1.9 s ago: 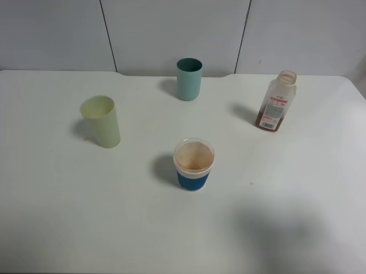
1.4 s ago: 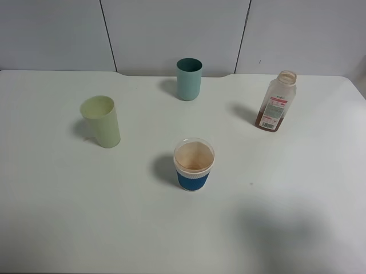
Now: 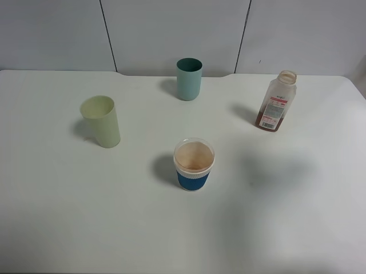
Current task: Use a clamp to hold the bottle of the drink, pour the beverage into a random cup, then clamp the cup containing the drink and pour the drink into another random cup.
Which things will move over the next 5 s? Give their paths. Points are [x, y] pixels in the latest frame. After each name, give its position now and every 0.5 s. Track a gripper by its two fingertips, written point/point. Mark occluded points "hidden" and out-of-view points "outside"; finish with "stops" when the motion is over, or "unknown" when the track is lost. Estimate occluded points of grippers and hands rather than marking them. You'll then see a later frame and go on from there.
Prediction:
black robot gripper: outside outside outside outside [342, 121]/[356, 114] [322, 127]/[334, 121] [306, 123]/[319, 116] [293, 123]/[306, 116] [283, 128]/[296, 121] [274, 131]/[288, 124] [268, 134]/[283, 126]

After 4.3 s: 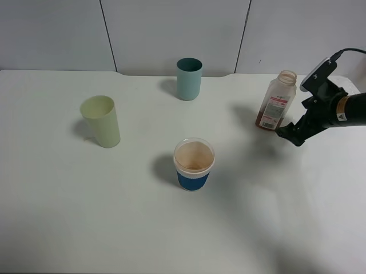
clear plastic drink bottle: [276, 102] [276, 102] [276, 102] [276, 102] [276, 102] [277, 102] [278, 100] [280, 98] [279, 95] [268, 93] [257, 90]
black robot gripper: [276, 131]/[290, 123] [270, 133]/[285, 125] [264, 135]/[280, 127] [261, 132]/[278, 123] [258, 127]/[278, 116] [258, 122]/[278, 110] [261, 116]/[278, 105] [265, 111]/[280, 102] [266, 110]/[280, 100] [256, 107]/[269, 98] [248, 105]/[261, 95]

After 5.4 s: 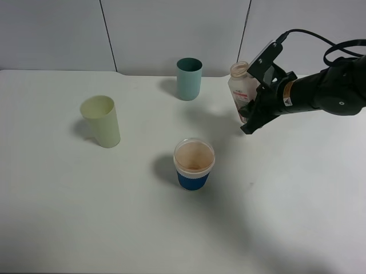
clear plastic drink bottle: [247, 95] [248, 88] [235, 88] [233, 97] [233, 101] [235, 106] [243, 106] [250, 110] [253, 113] [245, 120] [239, 124]
black robot gripper: [239, 111]/[254, 100] [240, 104]/[255, 92] [226, 105]/[243, 92] [226, 113]/[242, 100] [227, 116]/[243, 103] [230, 121]/[246, 106] [238, 119]/[254, 103] [248, 125]/[260, 103] [254, 128]/[261, 103] [247, 135]/[251, 106] [241, 140]/[241, 109]

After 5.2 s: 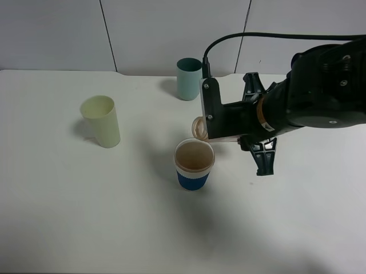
clear plastic drink bottle: [237, 126] [233, 121] [229, 117] [225, 113] [231, 112] [234, 112] [237, 112] [239, 112] [240, 112] [240, 110] [238, 102]
black robot gripper: [240, 141]/[238, 110] [236, 137]/[233, 106] [233, 133]/[228, 102] [230, 130]/[223, 97] [237, 129]/[227, 96] [242, 128]/[228, 97] [246, 127]/[230, 97] [250, 126]/[231, 97] [250, 126]/[230, 97] [251, 123]/[230, 95] [249, 115]/[228, 88]

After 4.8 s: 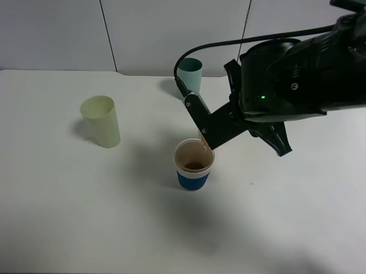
clear plastic drink bottle: [238, 106] [236, 94] [236, 95] [235, 96] [235, 97] [232, 97] [229, 98] [225, 101] [220, 102] [216, 99] [215, 99]
black robot gripper: [250, 119]/[229, 92] [248, 108]/[226, 79] [249, 108]/[225, 81] [249, 108]/[224, 82] [249, 108]/[223, 84] [246, 109]/[220, 84] [243, 109]/[216, 85] [239, 112]/[211, 89] [235, 111]/[206, 90] [231, 108]/[201, 88] [230, 107]/[200, 88]

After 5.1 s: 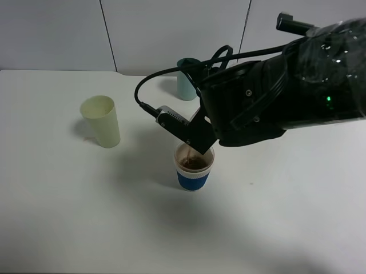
clear plastic drink bottle: [215, 99] [213, 98] [211, 97] [210, 95] [209, 93] [210, 92] [214, 106] [223, 108] [232, 97] [235, 91] [237, 112]
black robot gripper: [230, 107]/[200, 88] [229, 106]/[197, 87] [227, 104]/[195, 87] [227, 102]/[194, 85] [226, 99]/[193, 83] [227, 97]/[193, 82] [228, 116]/[202, 93] [225, 124]/[223, 93] [226, 109]/[240, 86] [227, 100]/[245, 86] [227, 127]/[244, 113]

